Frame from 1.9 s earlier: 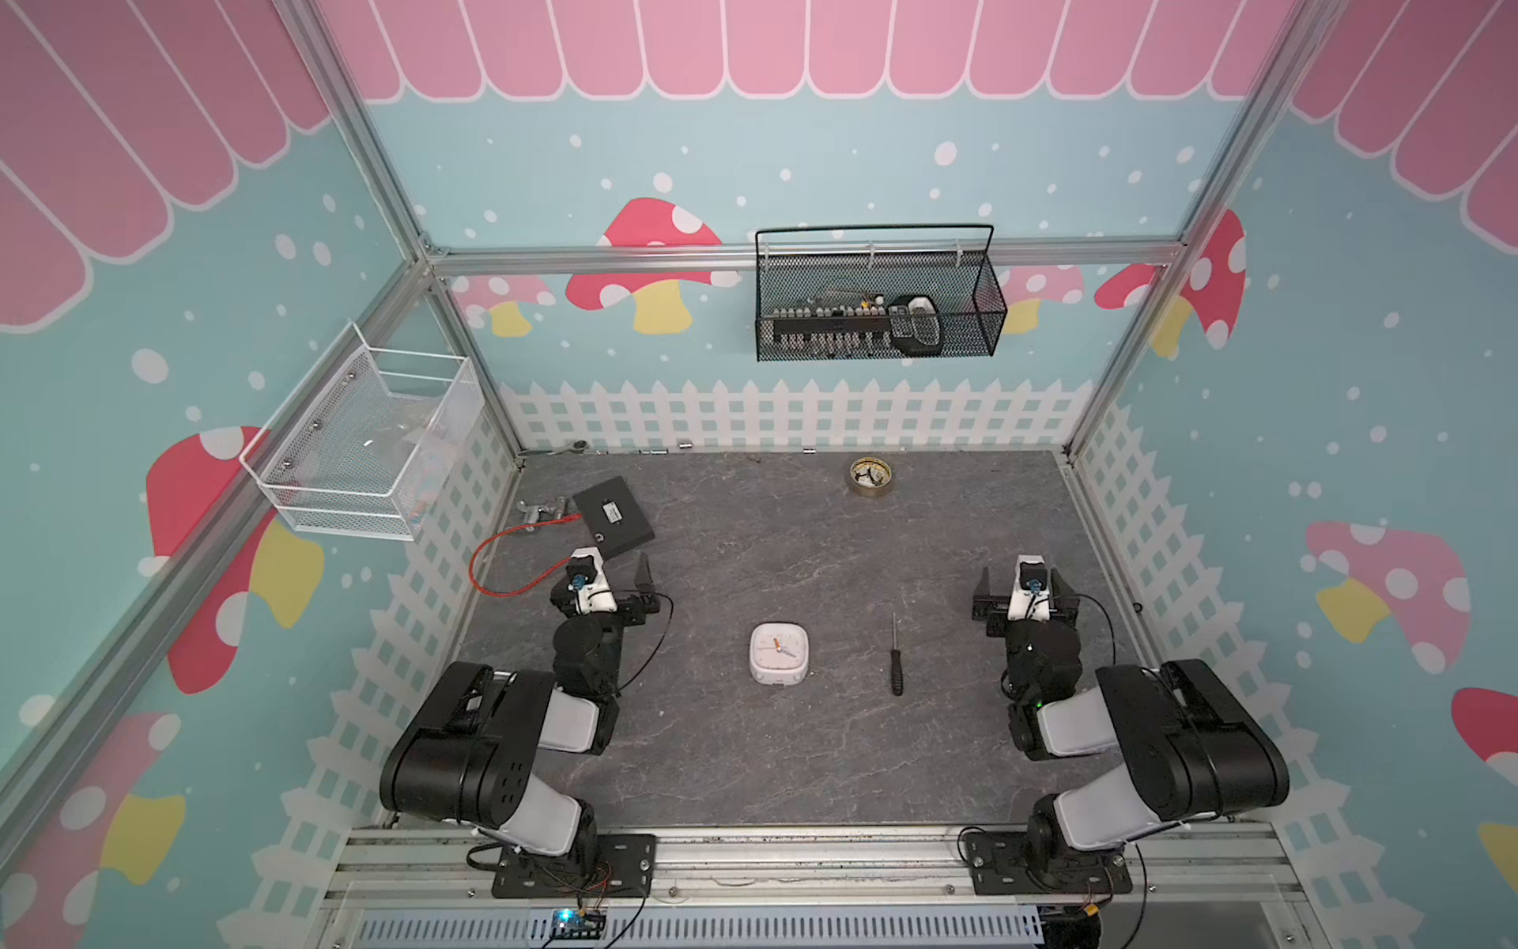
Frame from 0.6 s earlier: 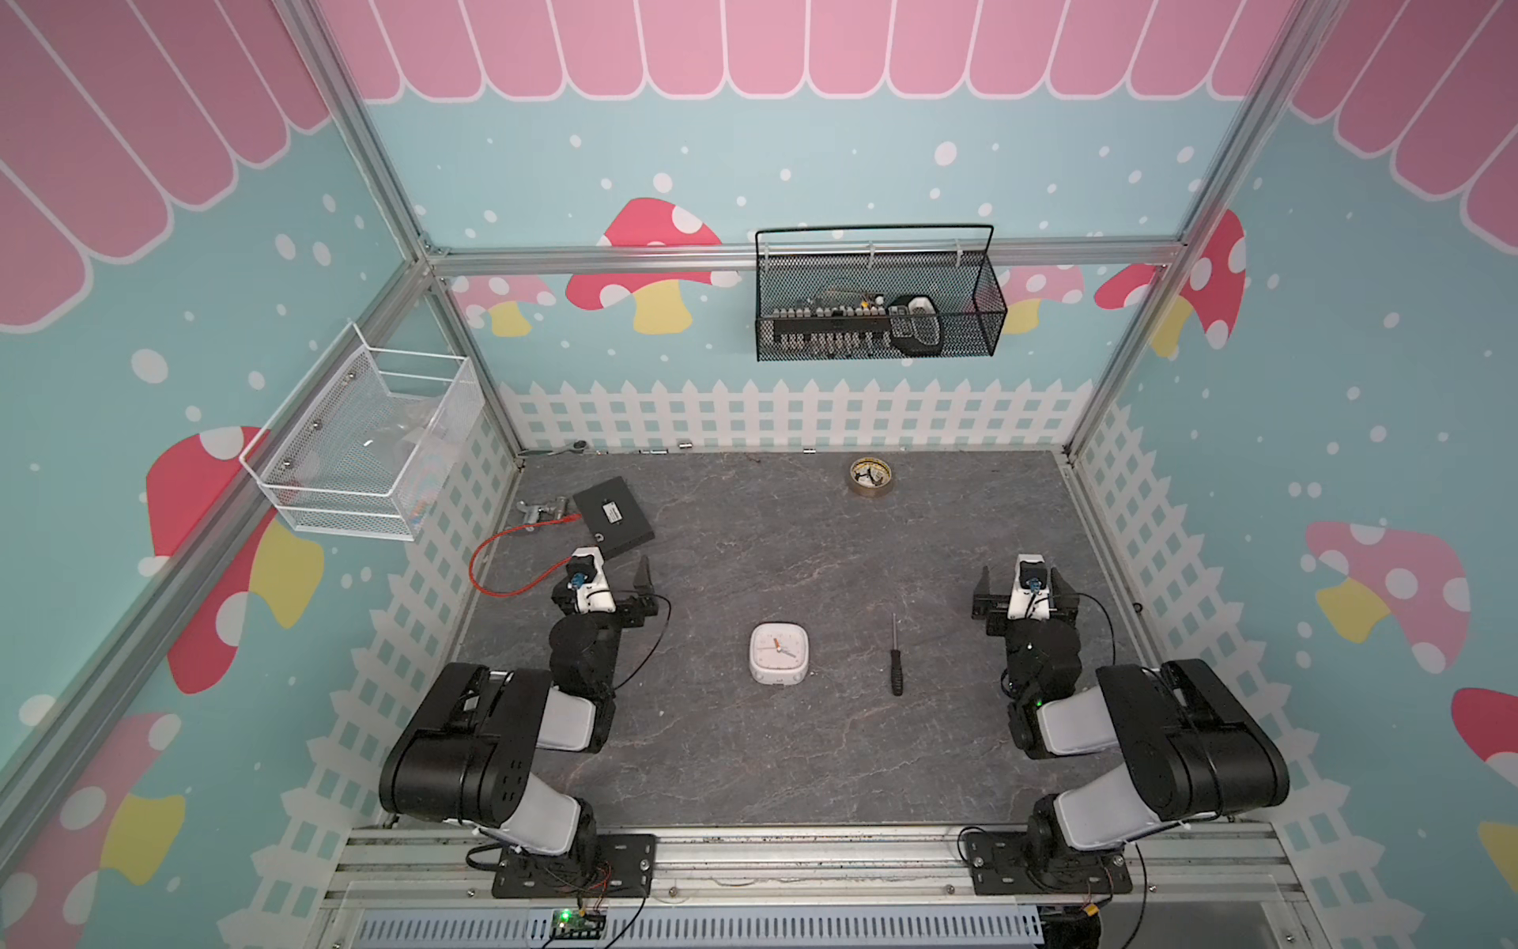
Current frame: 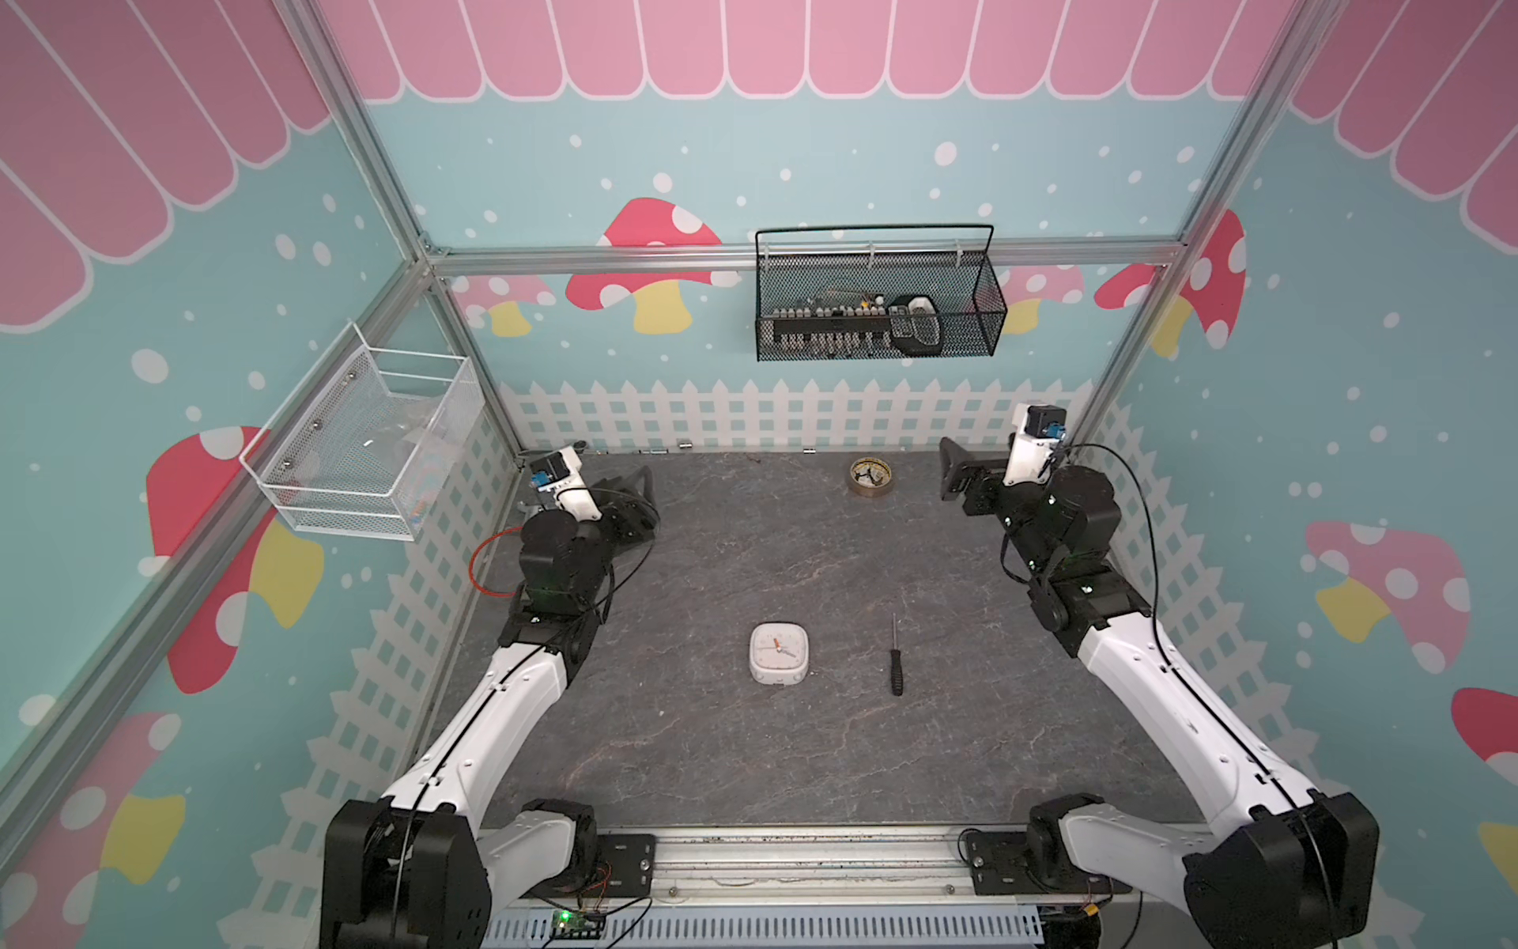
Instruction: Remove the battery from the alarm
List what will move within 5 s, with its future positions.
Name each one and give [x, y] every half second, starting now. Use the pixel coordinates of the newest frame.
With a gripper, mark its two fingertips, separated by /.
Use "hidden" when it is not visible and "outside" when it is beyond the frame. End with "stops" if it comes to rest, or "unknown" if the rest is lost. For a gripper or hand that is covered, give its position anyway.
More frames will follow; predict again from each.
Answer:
white alarm clock: [778, 652] [778, 652] [774, 652] [767, 652] [764, 648] [754, 595] hidden [785, 629] stops
robot's left gripper: [608, 482]/[647, 470] [705, 628]/[737, 611] [739, 670]/[766, 649] [754, 672]/[776, 652] [749, 663]/[762, 652] [740, 638]/[755, 629] [759, 564]/[784, 567] [770, 629]/[787, 641] [785, 639]/[810, 660] [796, 637]/[832, 661] [725, 551]/[727, 551]
robot's right gripper: [942, 443]/[1005, 441] [809, 629]/[838, 629] [793, 651]/[808, 653] [788, 650]/[797, 651] [789, 650]/[798, 651] [800, 645]/[816, 646] [886, 553]/[909, 555] [941, 568]/[966, 570] [940, 577]/[972, 579] [942, 576]/[976, 579] [862, 662]/[863, 662]

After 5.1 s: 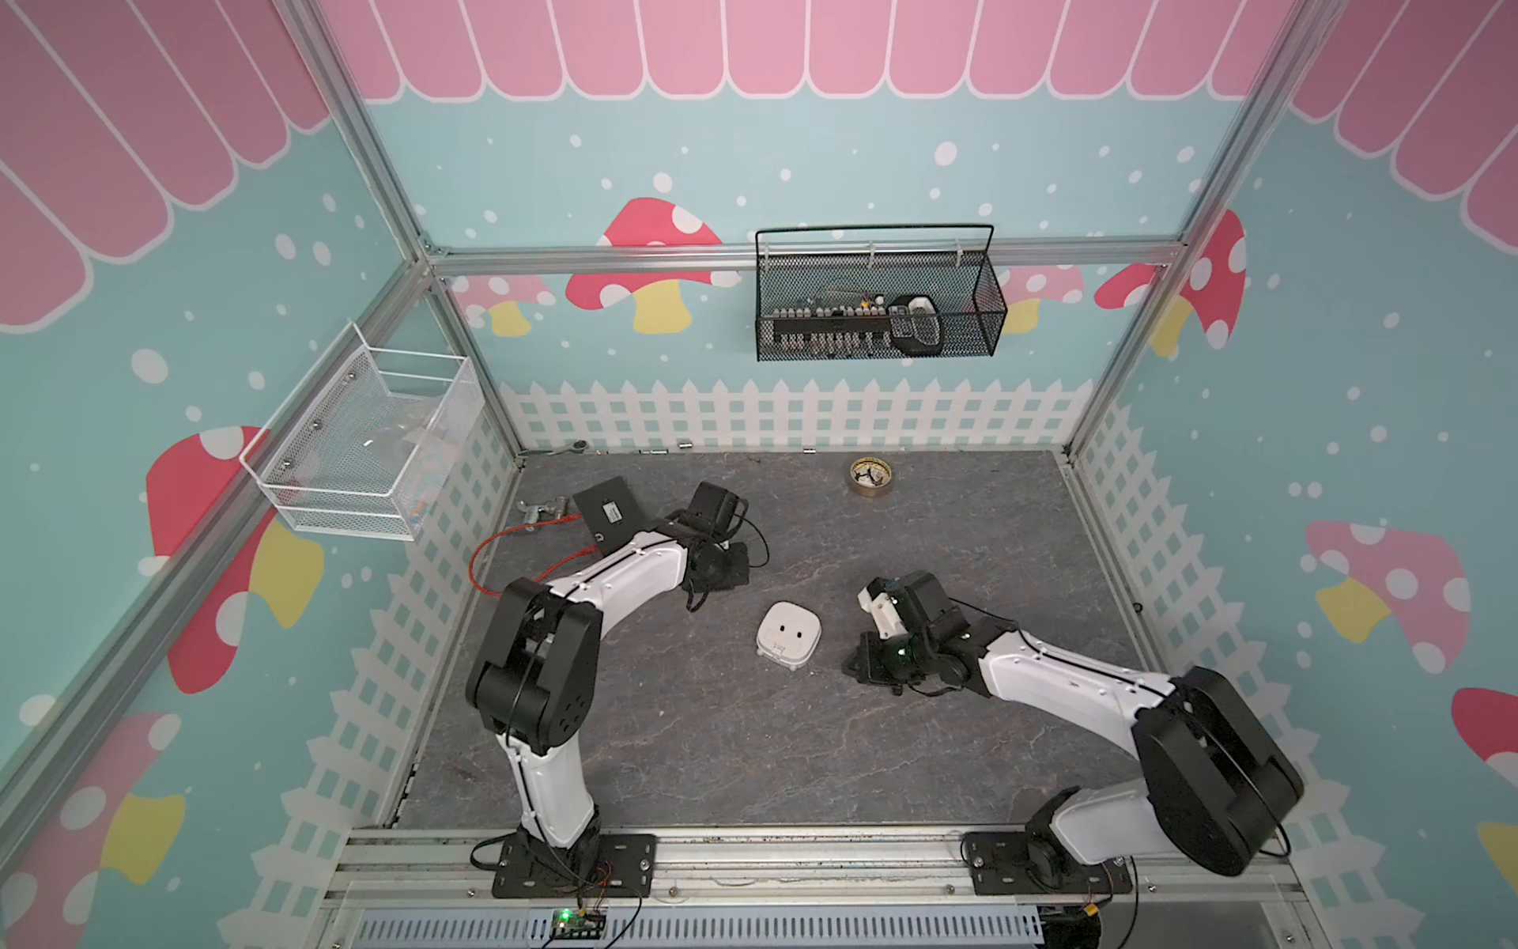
white alarm clock: [790, 633] [780, 631] [790, 669] [792, 676] [792, 676] [792, 674] [797, 662] [804, 645] stops
small white battery cover: [783, 645] [776, 641] [791, 680] [795, 688] [795, 688] [802, 683] [811, 667] [818, 641] stops
robot's left gripper: [731, 574]/[733, 574] [760, 600]/[762, 600] [763, 647]/[765, 647] [766, 627]/[767, 626] [785, 632]/[786, 632] [778, 638]/[780, 638] [769, 650]/[771, 649] [748, 654]/[773, 648] [757, 633]/[782, 626] [767, 667]/[789, 657] [782, 658]/[805, 647]
robot's right gripper: [844, 667]/[846, 668] [810, 636]/[811, 637] [806, 625]/[807, 625] [826, 710]/[827, 710] [796, 719]/[797, 719] [806, 707]/[806, 707] [827, 684]/[828, 684] [838, 654]/[840, 654] [841, 642]/[844, 642] [867, 588]/[868, 588] [841, 621]/[842, 621]

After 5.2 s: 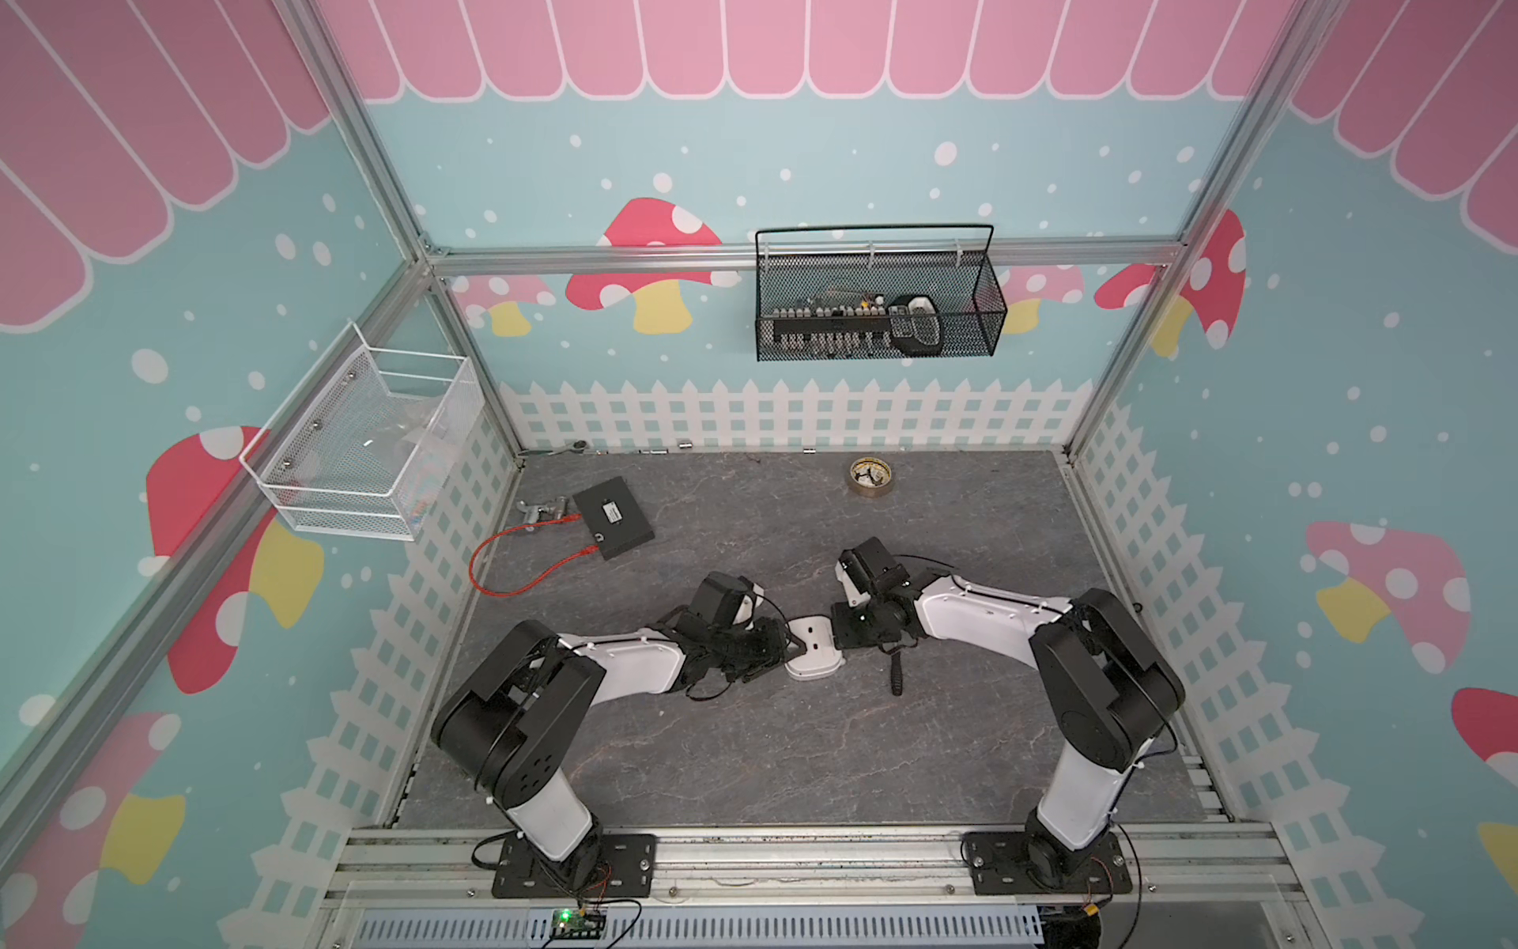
robot's right gripper: [839, 635]/[840, 635] [841, 623]/[841, 623] [831, 625]/[853, 626] [822, 633]/[841, 634] [825, 633]/[844, 635] [823, 631]/[842, 633] [822, 629]/[840, 631] [816, 627]/[834, 628] [811, 625]/[827, 629] [792, 623]/[806, 625] [825, 612]/[834, 611]

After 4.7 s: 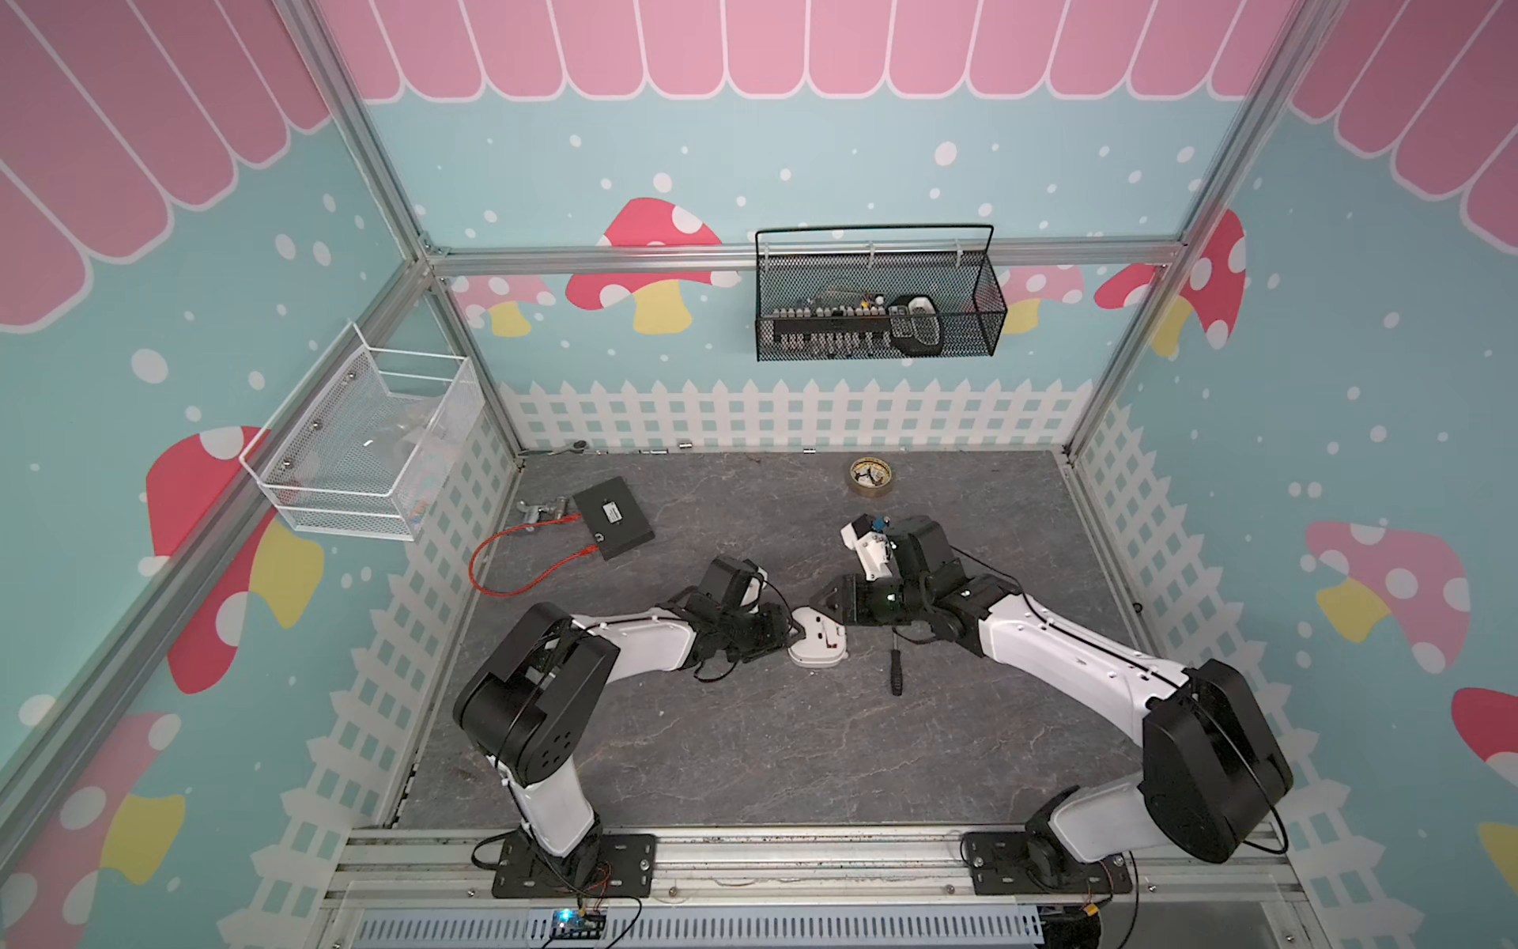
small white battery cover: [832, 631] [832, 631] [832, 631] [832, 631] [837, 629] [868, 618] [905, 626] [918, 633] hidden hidden hidden
robot's left gripper: [780, 642]/[803, 633] [761, 640]/[785, 631] [751, 635]/[774, 626] stops
robot's right gripper: [811, 603]/[827, 604] [826, 629]/[836, 628] [821, 624]/[829, 622] [820, 626]/[829, 624] [823, 624]/[825, 624] [852, 604]/[854, 604] [906, 623]/[907, 623] [906, 627]/[925, 628] [870, 657]/[896, 655] [879, 674]/[909, 672] [888, 673]/[900, 672]

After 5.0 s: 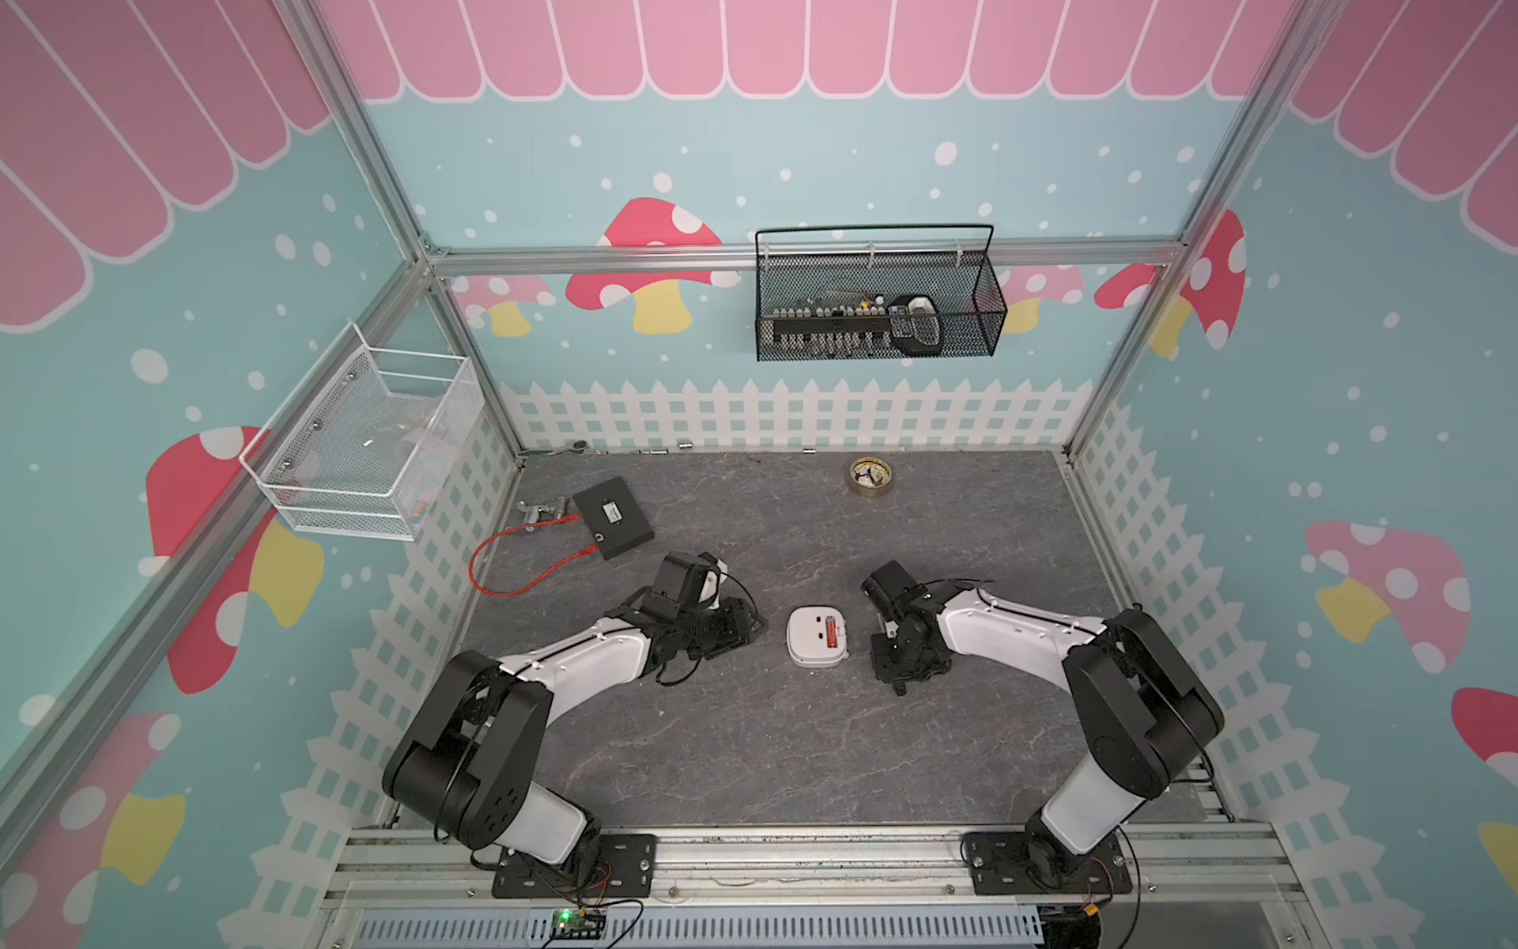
black-handled screwdriver: [897, 660] [851, 620] [804, 610] [779, 621] [771, 636] [765, 645] [761, 630] [756, 617] [750, 600] [738, 567] [745, 562]
robot's left gripper: [743, 635]/[767, 625] [723, 597]/[745, 586] [741, 568]/[750, 566] [748, 560]/[753, 560] [754, 565]/[756, 567] [754, 573]/[755, 575] [748, 577]/[748, 579] [747, 577]/[747, 577] [731, 560]/[732, 559] [711, 542]/[710, 540] [711, 539]/[709, 537]
robot's right gripper: [888, 673]/[900, 672] [857, 622]/[863, 621] [805, 632]/[808, 630] [784, 638]/[784, 635] [778, 655]/[777, 654] [772, 658]/[770, 659] [770, 644]/[767, 646] [768, 634]/[763, 637] [793, 573]/[783, 570] [789, 609]/[807, 612] [773, 572]/[775, 580]

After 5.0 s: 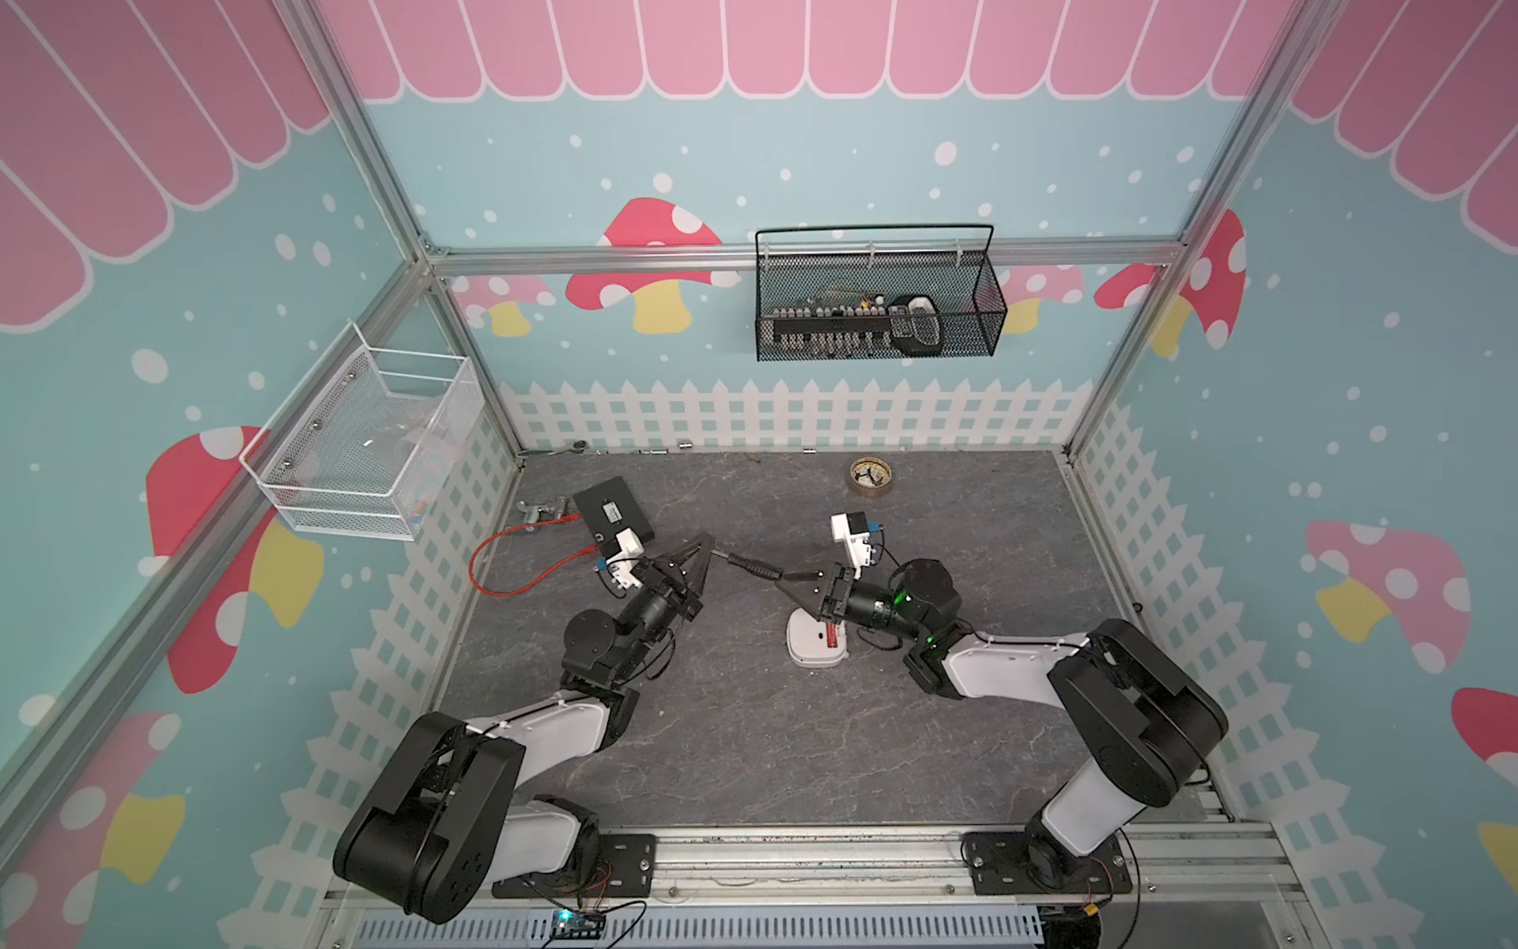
black-handled screwdriver: [745, 562] [743, 565] [741, 568] [740, 569] [740, 569] [742, 571] [843, 515] [921, 499] [934, 498] stops
robot's left gripper: [711, 539]/[709, 537] [688, 543]/[687, 542] [699, 546]/[698, 545] [702, 543]/[701, 541] [704, 542]/[703, 541] [707, 548]/[705, 542] [699, 492]/[717, 471] [754, 639]/[810, 633] [781, 629]/[838, 628] stops
robot's right gripper: [773, 572]/[775, 580] [781, 566]/[776, 573] [749, 548]/[750, 555] [730, 562]/[733, 568] [728, 564]/[730, 567] [730, 568]/[731, 570] [826, 512]/[830, 514] [925, 493]/[932, 496] stops

